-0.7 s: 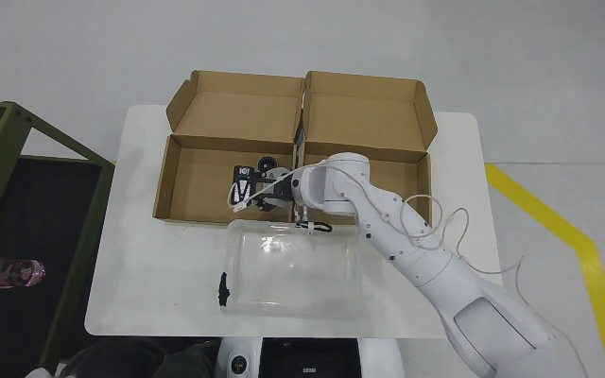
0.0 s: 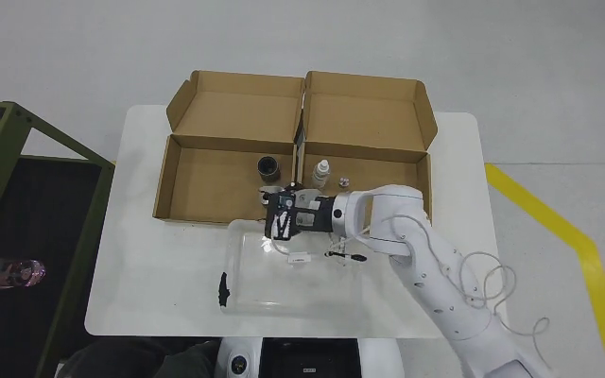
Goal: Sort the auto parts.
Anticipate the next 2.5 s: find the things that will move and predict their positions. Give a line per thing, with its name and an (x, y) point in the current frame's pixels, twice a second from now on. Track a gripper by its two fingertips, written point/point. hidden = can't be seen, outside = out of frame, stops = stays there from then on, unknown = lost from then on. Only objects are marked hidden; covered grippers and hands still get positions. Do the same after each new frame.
robot's right gripper: (260, 223)/(264, 189) (299, 223)/(309, 192) (359, 218)/(381, 190) (392, 232)/(447, 192) (398, 234)/(457, 194) (398, 234)/(457, 194)

